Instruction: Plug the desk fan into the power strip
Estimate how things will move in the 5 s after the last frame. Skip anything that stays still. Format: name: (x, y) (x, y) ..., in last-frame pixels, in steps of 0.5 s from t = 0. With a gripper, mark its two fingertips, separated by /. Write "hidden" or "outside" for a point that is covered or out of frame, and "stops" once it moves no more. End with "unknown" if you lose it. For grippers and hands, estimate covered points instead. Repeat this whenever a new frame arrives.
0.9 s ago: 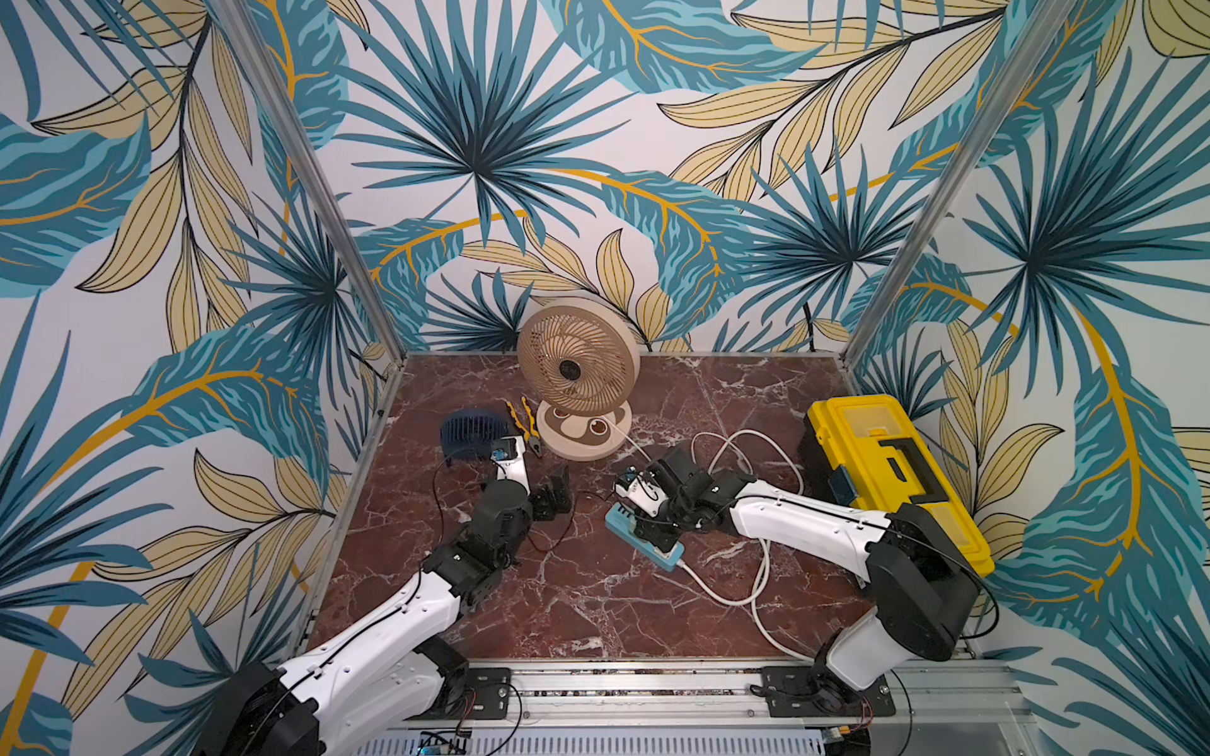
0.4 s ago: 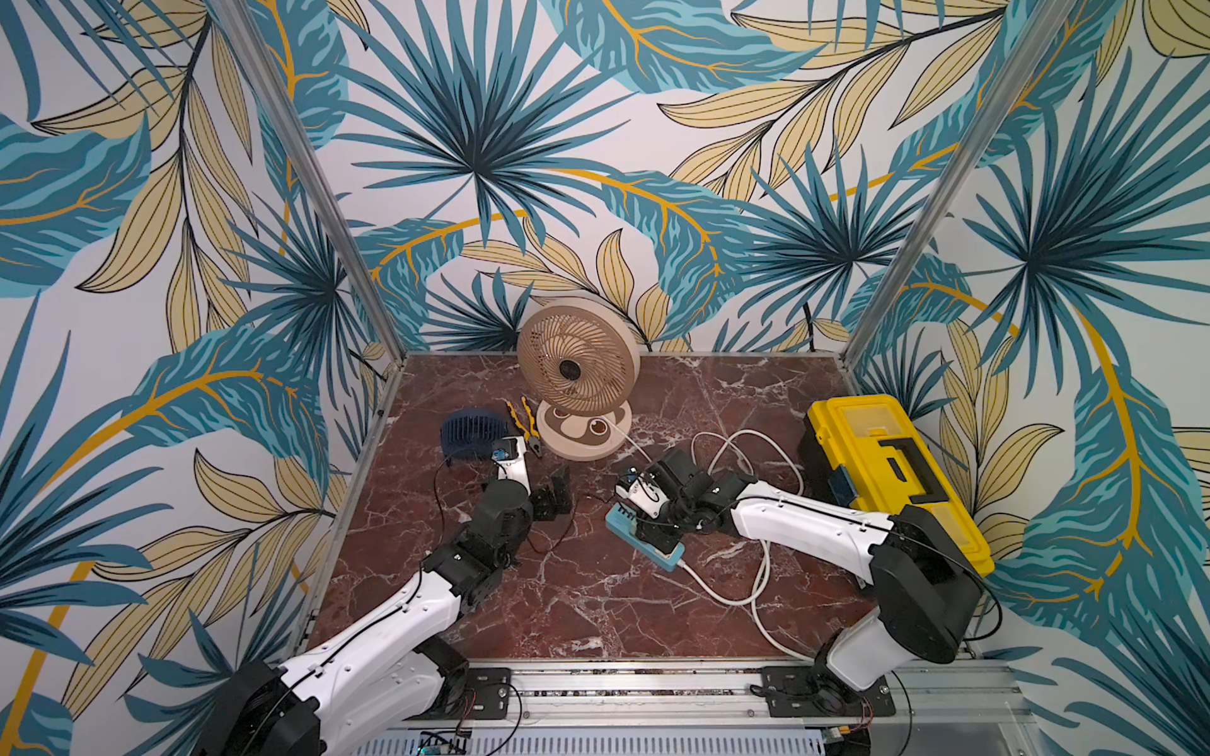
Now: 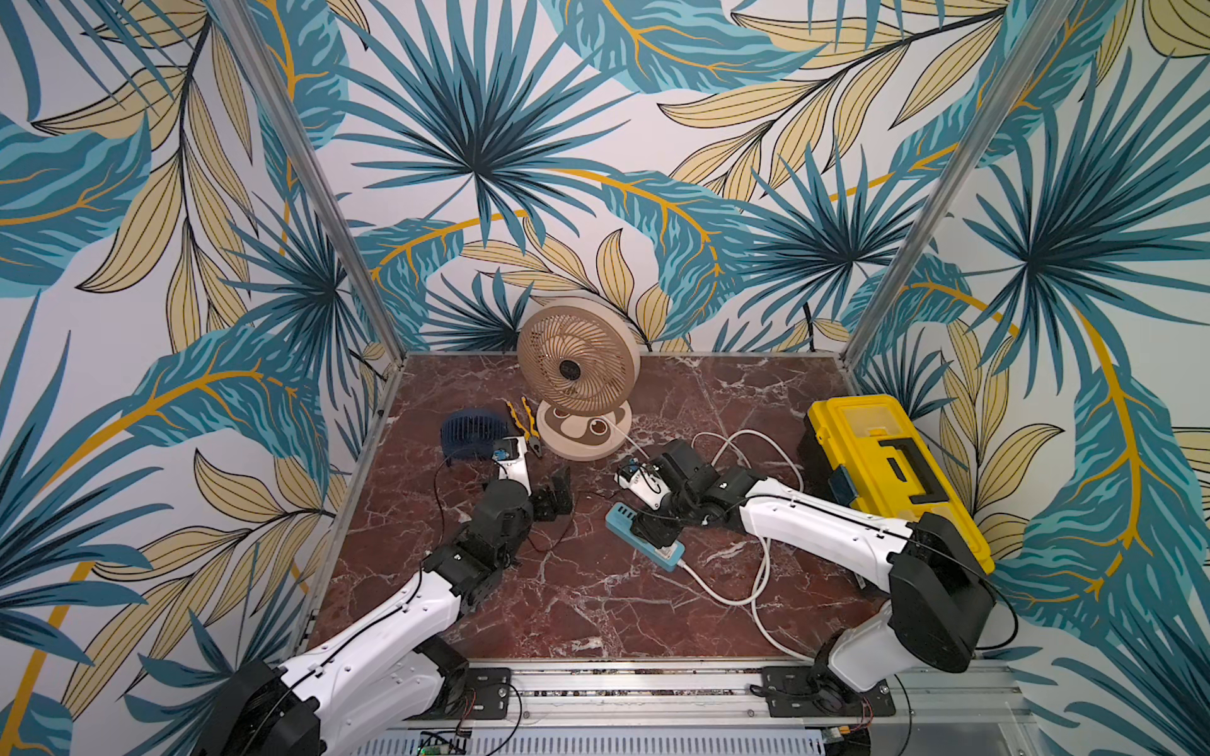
robot's left gripper: (520, 471)/(567, 468) (521, 471)/(567, 469) (521, 471)/(567, 469) (521, 471)/(567, 469) (521, 471)/(567, 469) (511, 471)/(559, 468) (485, 480)/(534, 473) (486, 498)/(536, 492) (486, 481)/(538, 477) (462, 465)/(515, 459) (437, 465)/(490, 457)
robot's right gripper: (633, 530)/(649, 509) (635, 532)/(648, 514) (639, 534)/(645, 524) (638, 535)/(644, 525) (640, 540)/(653, 522) (639, 530)/(669, 492) (669, 525)/(702, 485) (677, 532)/(713, 495) (707, 492)/(753, 472) (740, 466)/(788, 463) (769, 454)/(817, 461)

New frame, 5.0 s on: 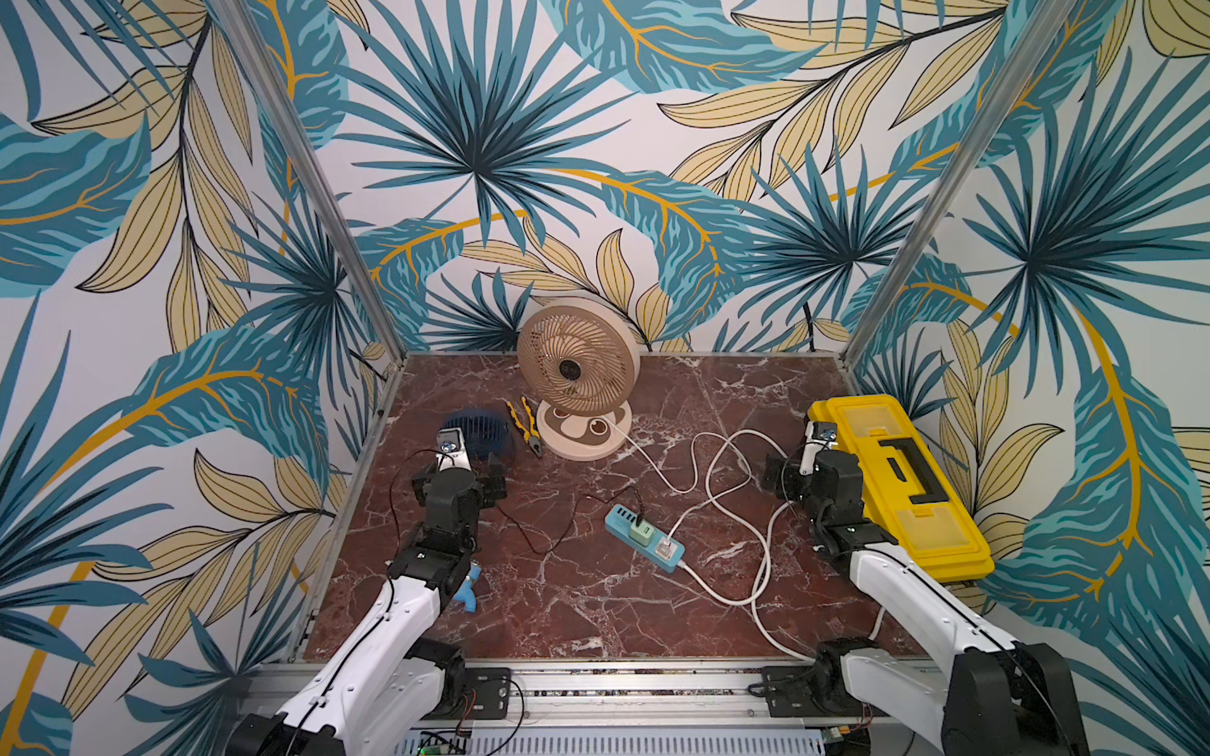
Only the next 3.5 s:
robot's left gripper: (437, 465)/(490, 457) (438, 465)/(490, 458) (430, 457)/(480, 449) (451, 452)/(498, 451) (476, 449)/(521, 460) stops
robot's right gripper: (769, 454)/(817, 461) (789, 441)/(836, 452) (760, 446)/(804, 450) (762, 452)/(807, 455) (767, 446)/(813, 449) (756, 450)/(801, 450) stops

